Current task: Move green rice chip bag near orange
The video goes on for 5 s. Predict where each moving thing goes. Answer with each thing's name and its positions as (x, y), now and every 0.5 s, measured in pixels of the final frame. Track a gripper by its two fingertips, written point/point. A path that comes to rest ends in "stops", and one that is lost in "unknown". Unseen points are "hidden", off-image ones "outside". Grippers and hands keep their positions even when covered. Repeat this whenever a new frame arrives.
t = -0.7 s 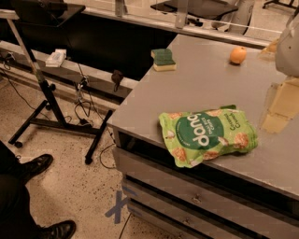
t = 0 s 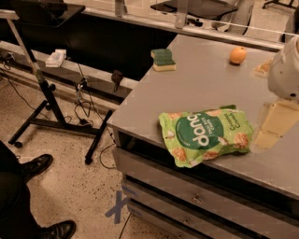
green rice chip bag: (206, 135) (206, 135) (206, 135) (210, 123) (213, 110) (215, 102) (216, 99) (228, 85) (235, 75) (237, 70) (242, 68)
robot gripper: (254, 72)/(258, 148) (237, 89)/(238, 155) (221, 105)/(219, 162) (221, 100)/(219, 141) (222, 95)/(219, 121) (223, 91)/(220, 107) (225, 88)/(222, 105) (238, 71)/(235, 89) (243, 60)/(242, 78) (245, 55)/(246, 72) (249, 53)/(251, 70)

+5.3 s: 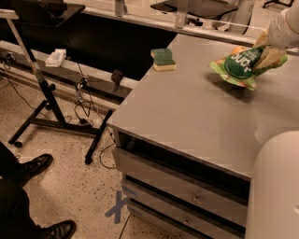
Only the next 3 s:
green rice chip bag: (247, 65) (248, 66) (246, 65) (250, 65) (253, 64) stops
robot gripper: (252, 50)/(256, 68) (253, 51)/(257, 69) (252, 50)/(255, 68) (250, 43)/(259, 74) (255, 27)/(271, 81) (272, 25)/(279, 80) (297, 23)/(292, 78)

